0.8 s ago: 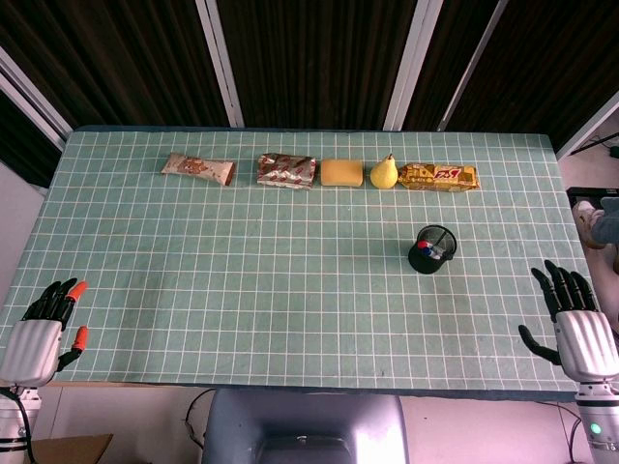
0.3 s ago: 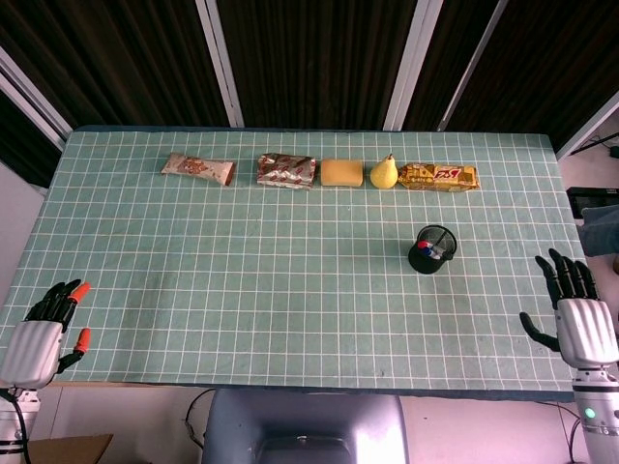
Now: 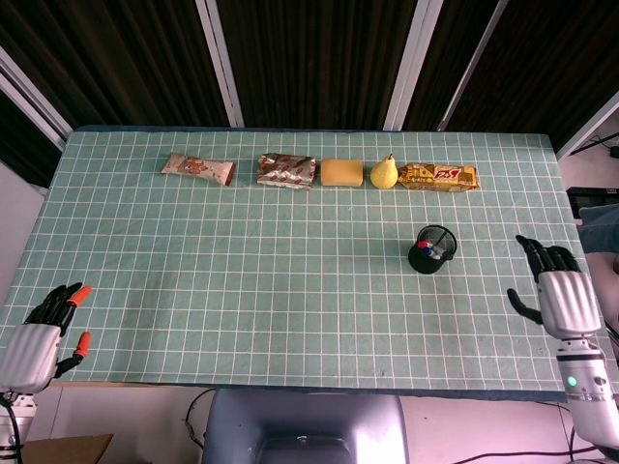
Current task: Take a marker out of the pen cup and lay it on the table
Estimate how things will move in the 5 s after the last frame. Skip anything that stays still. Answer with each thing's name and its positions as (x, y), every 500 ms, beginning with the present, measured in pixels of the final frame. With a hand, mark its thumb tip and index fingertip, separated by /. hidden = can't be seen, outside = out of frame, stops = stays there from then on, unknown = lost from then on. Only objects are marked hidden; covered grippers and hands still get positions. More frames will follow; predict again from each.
white marker with black cap: (438, 253) (438, 253) (438, 253) (438, 253) (438, 253) (438, 253) (438, 253) (438, 252) (436, 255) (421, 263) (408, 269)
left robot hand: (87, 334)/(90, 287) (82, 334)/(84, 288) (82, 334)/(83, 287) (80, 333)/(81, 287) (79, 333)/(80, 286) stops
right robot hand: (510, 290)/(517, 237) (474, 266)/(473, 242) (463, 265)/(463, 244) (457, 264)/(456, 247) (455, 261)/(453, 248) (452, 260)/(450, 251) (446, 260)/(444, 255) (448, 259)/(446, 254) (442, 261)/(439, 254) (416, 271)/(414, 264) (396, 276)/(394, 270)

